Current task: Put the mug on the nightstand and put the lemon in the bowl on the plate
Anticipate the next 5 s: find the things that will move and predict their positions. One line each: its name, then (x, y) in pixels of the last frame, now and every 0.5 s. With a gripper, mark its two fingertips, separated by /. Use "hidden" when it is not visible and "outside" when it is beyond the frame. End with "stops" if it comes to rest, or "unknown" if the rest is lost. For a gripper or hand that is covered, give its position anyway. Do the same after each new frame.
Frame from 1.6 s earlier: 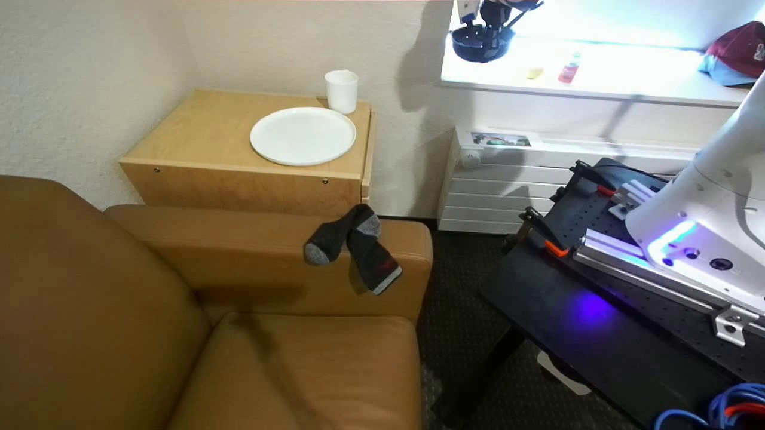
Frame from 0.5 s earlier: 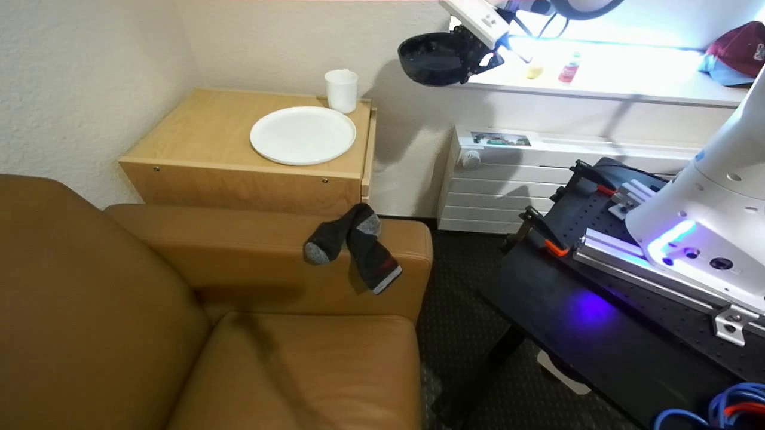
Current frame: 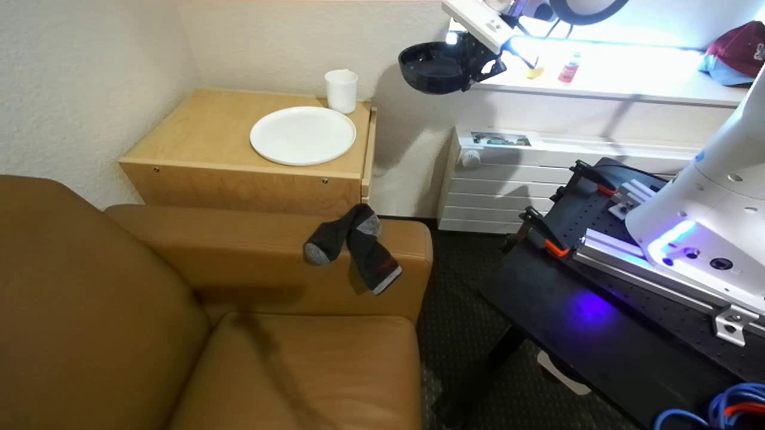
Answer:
dark blue bowl: (436, 68) (402, 83) (367, 97) (337, 109) (325, 110) (322, 120) (317, 125) (307, 125) stops
gripper: (463, 88)/(460, 86) (416, 106)/(413, 104) (379, 115)/(375, 113) (374, 124)/(371, 122) (360, 128)/(357, 126) (358, 139)/(355, 137) (349, 137)/(346, 134) (340, 145)/(337, 143) (331, 142)/(328, 140) (332, 140)/(329, 138) (347, 152)/(329, 142)

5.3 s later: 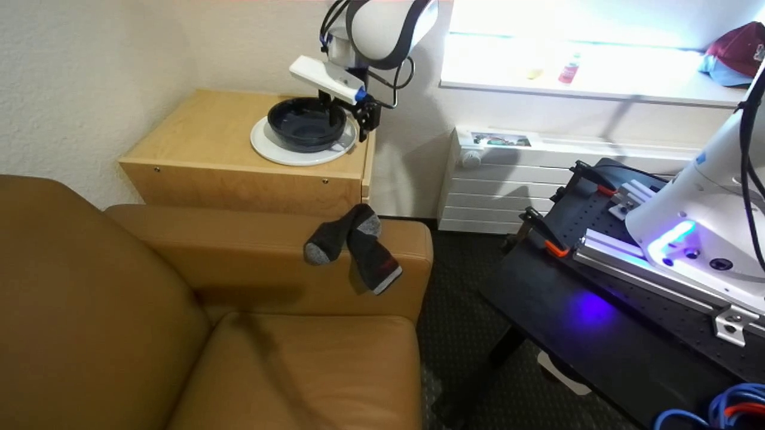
gripper: (361, 138)/(334, 125) (408, 83)/(372, 67) (506, 54)/(473, 36) (507, 59)/(477, 41) (512, 100)/(500, 83) (513, 107)/(506, 91) (542, 95)/(544, 80) (559, 76)/(571, 68) (541, 65)/(560, 62) (528, 48)/(551, 53) (528, 54)/(552, 59)

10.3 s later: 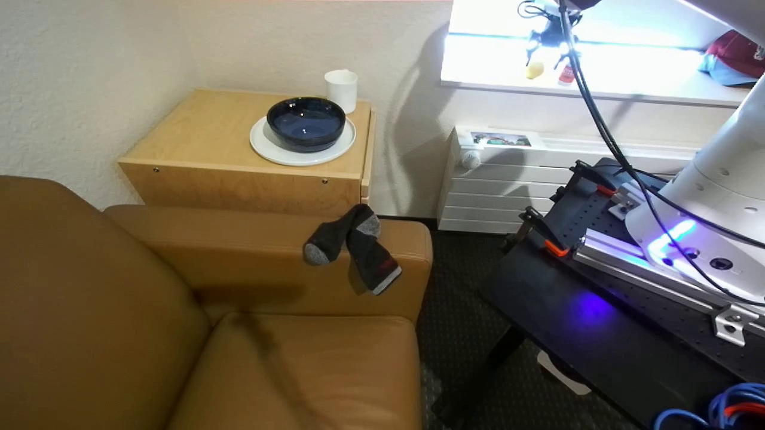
yellow lemon: (533, 68) (533, 68) (534, 68) (534, 68) (542, 65) (553, 60) (585, 57) (608, 58) (599, 57) (567, 48) (536, 47)
gripper: (528, 66)/(554, 68) (525, 63)/(551, 65) (526, 69)/(551, 71) (525, 65)/(549, 68) (526, 66)/(545, 69) (541, 63)/(561, 64) (578, 58)/(593, 58) (615, 51)/(624, 57) (598, 58)/(605, 57) (557, 53)/(558, 42) (553, 50)/(552, 39)

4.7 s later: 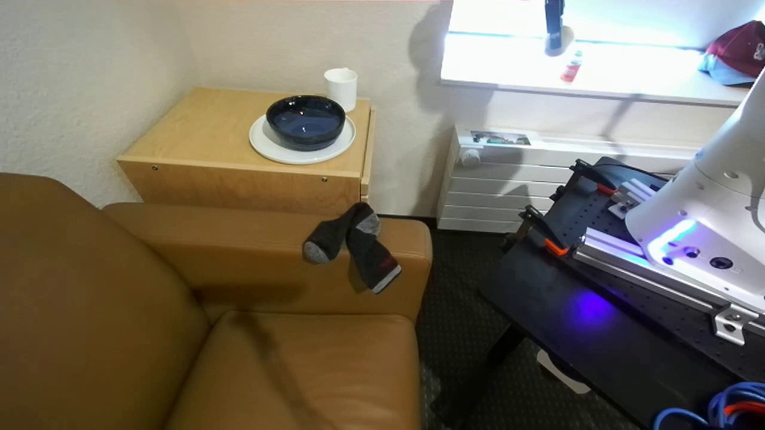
yellow lemon: (558, 39) (517, 54) (451, 46) (417, 59) (357, 64) (342, 62) (323, 75) (316, 87) (316, 103) (310, 114) (312, 122)
gripper: (555, 47)/(556, 36) (523, 57)/(518, 46) (444, 53)/(430, 37) (437, 60)/(423, 45) (364, 73)/(351, 56) (349, 70)/(338, 54) (326, 82)/(320, 69) (316, 96)/(312, 82) (318, 109)/(313, 95) (312, 122)/(308, 107) (312, 129)/(307, 111)

